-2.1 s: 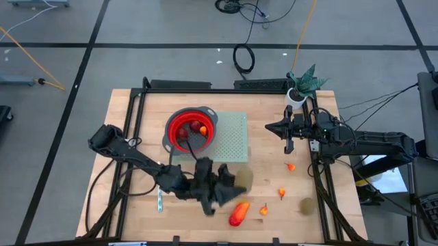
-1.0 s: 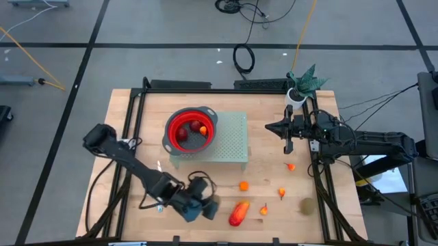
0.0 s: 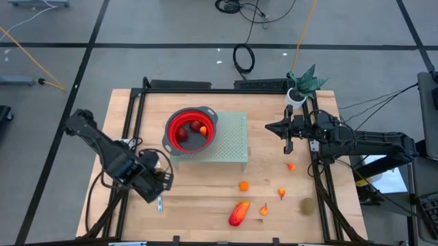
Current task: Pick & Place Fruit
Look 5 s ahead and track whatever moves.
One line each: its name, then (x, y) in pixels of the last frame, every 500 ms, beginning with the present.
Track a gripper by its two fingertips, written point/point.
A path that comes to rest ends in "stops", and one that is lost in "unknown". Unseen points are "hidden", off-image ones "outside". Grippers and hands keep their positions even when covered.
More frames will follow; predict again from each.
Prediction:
brown kiwi: hidden (155, 161) (154, 151) (159, 141) (170, 131) (180, 120) hidden hidden hidden hidden hidden
robot's left gripper: (152, 178)/(161, 181) (151, 162)/(159, 165) (151, 153)/(159, 156) (153, 145)/(161, 148) (157, 136)/(164, 139) (177, 120)/(183, 124) (192, 122)/(198, 128) (197, 129)/(202, 135) (188, 133)/(194, 139) (188, 133)/(194, 139) (189, 134)/(197, 143)

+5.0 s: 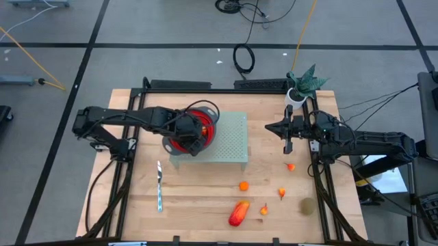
robot's left gripper: (189, 134)/(197, 143) (186, 135)/(196, 144) (199, 131)/(205, 137) (200, 142)/(203, 146) (199, 153)/(199, 154) (199, 153)/(199, 153) (180, 141)/(180, 142) (168, 136)/(168, 136) (165, 143)/(165, 143) (158, 142)/(158, 142) (153, 145)/(153, 145)
robot's right gripper: (265, 126)/(265, 126) (265, 127)/(265, 127) (264, 127)/(264, 127) (265, 137)/(265, 137) (268, 147)/(268, 147) (268, 148)/(268, 148) (267, 145)/(267, 145) (266, 141)/(266, 141) (265, 139)/(265, 139) (264, 143)/(264, 143) (258, 152)/(258, 152)

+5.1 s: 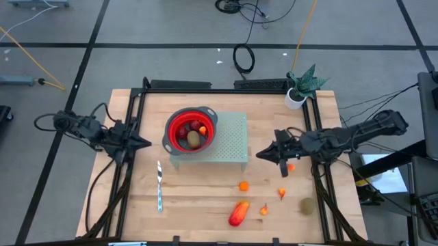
robot's left gripper: (152, 145)/(152, 145) (149, 146)/(149, 146) (148, 149)/(148, 149) (149, 151)/(149, 151) (157, 158)/(157, 159) (157, 164)/(157, 164) stops
robot's right gripper: (256, 156)/(256, 156) (257, 165)/(257, 165) (272, 165)/(272, 165) (275, 165)/(275, 165) (277, 165)/(280, 161) (279, 166)/(283, 160) (286, 165)/(291, 156) (292, 168)/(298, 160) stops

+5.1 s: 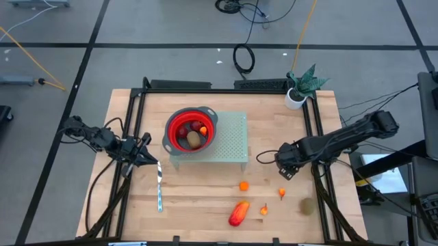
small orange pepper: hidden hidden hidden hidden hidden (267, 162) (260, 156) (260, 155) (260, 154) (256, 154) (248, 156)
robot's left gripper: (158, 163)/(157, 164) (158, 163)/(157, 164) (158, 163)/(157, 164) (158, 163)/(157, 164) (158, 163)/(157, 164) (158, 163)/(157, 164) (158, 162)/(158, 163) (158, 162)/(158, 163) (158, 162)/(158, 163) (159, 162)/(158, 163) (152, 156)/(151, 157)
robot's right gripper: (291, 168)/(298, 160) (292, 171)/(298, 163) (291, 171)/(297, 164) (290, 170)/(294, 166) (283, 171)/(286, 168) (264, 169)/(266, 167) (258, 156)/(257, 152) (259, 155)/(257, 151) (257, 158)/(255, 151) (256, 158)/(255, 151) (245, 160)/(243, 155)

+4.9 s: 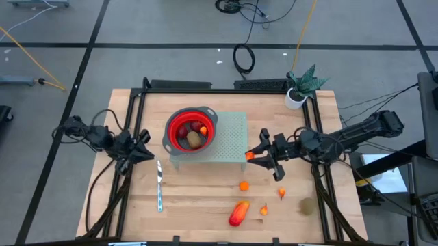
small orange pepper: (250, 156) (240, 159) (235, 157) (230, 155) (229, 155) (231, 162) (231, 162) (230, 161) (230, 161) (230, 161) (231, 165)
robot's left gripper: (155, 158)/(154, 159) (152, 144)/(151, 145) (169, 148)/(169, 150) (186, 150)/(186, 151) (204, 155)/(203, 156) (216, 157)/(215, 158) (223, 151)/(222, 161) (227, 148)/(224, 163) (231, 150)/(229, 164) (238, 153)/(236, 168) (236, 153)/(234, 161)
robot's right gripper: (247, 160)/(245, 154) (237, 163)/(235, 159) (231, 158)/(230, 155) (227, 158)/(226, 155) (226, 160)/(225, 156) (227, 166)/(226, 162) (228, 166)/(226, 162) (227, 166)/(226, 162) (227, 165)/(226, 161) (227, 165)/(226, 161) (228, 169)/(227, 165)

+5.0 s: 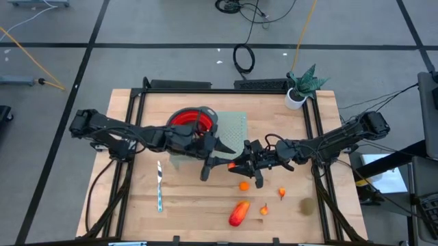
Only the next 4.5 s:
small orange pepper: (231, 165) (231, 165) (231, 164) (231, 163) (229, 155) (228, 147) (203, 132) (190, 122) stops
robot's left gripper: (236, 153)/(234, 161) (234, 157)/(233, 163) (233, 160)/(233, 163) (233, 163)/(233, 163) (233, 162)/(233, 162) (229, 144)/(229, 144) (203, 123)/(203, 123) (192, 120)/(192, 120) (192, 113)/(192, 113) (192, 118)/(192, 118)

